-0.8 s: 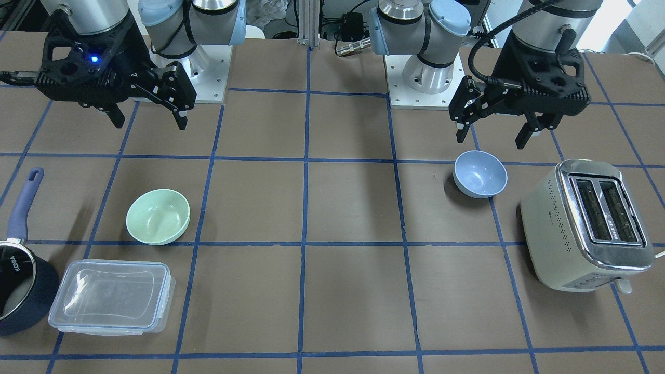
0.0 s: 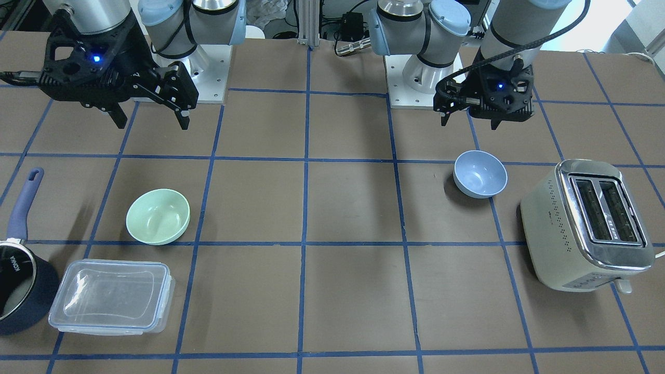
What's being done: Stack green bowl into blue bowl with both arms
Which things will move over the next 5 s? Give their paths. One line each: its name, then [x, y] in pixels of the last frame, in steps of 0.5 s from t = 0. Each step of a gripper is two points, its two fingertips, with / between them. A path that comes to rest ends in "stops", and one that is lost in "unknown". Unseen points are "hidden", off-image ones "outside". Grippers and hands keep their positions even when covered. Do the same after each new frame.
blue bowl: [480, 173] [480, 173] [476, 175] [470, 178] [464, 180] [418, 201] [364, 225] [325, 242] [316, 246] stops
robot's left gripper: [489, 127]/[444, 124] [468, 144]/[431, 142] [467, 158]/[435, 156] [462, 169]/[443, 167] [444, 176]/[443, 176] [380, 204]/[378, 204] [318, 234]/[317, 235] [296, 247]/[294, 247] [319, 229]/[292, 236] [426, 199]/[375, 199] [485, 163]/[432, 158]
robot's right gripper: [184, 125]/[127, 124] [184, 125]/[127, 124] [183, 125]/[127, 124] [184, 125]/[127, 124] [184, 125]/[127, 124] [184, 125]/[128, 124] [183, 125]/[127, 124] [182, 126]/[126, 125] [176, 129]/[120, 128] [146, 163]/[98, 160] [156, 205]/[116, 202]

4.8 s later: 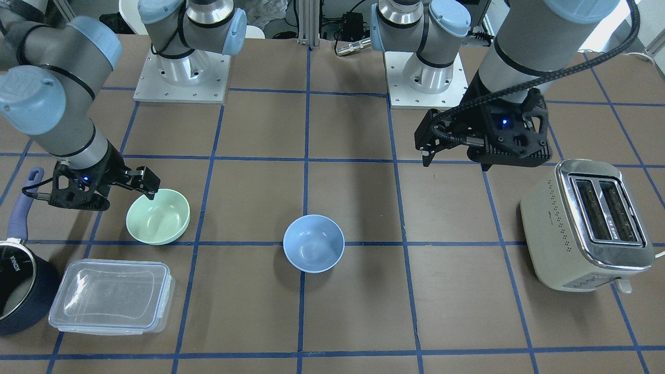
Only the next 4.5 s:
green bowl: [158, 216] [158, 216] [161, 218] [183, 222] [241, 226] [300, 230] [314, 236] stops
robot's left gripper: [479, 167]/[426, 163] [490, 158]/[437, 154] [498, 149]/[445, 144] [497, 146]/[444, 141] stops
robot's right gripper: [151, 195]/[109, 192] [155, 216]/[118, 213] [148, 218]/[127, 216] [147, 222]/[146, 222] [207, 228]/[206, 228] [276, 226]/[275, 226] [293, 232]/[282, 231] [265, 218]/[222, 213] [179, 152]/[125, 150] [165, 119]/[109, 117]

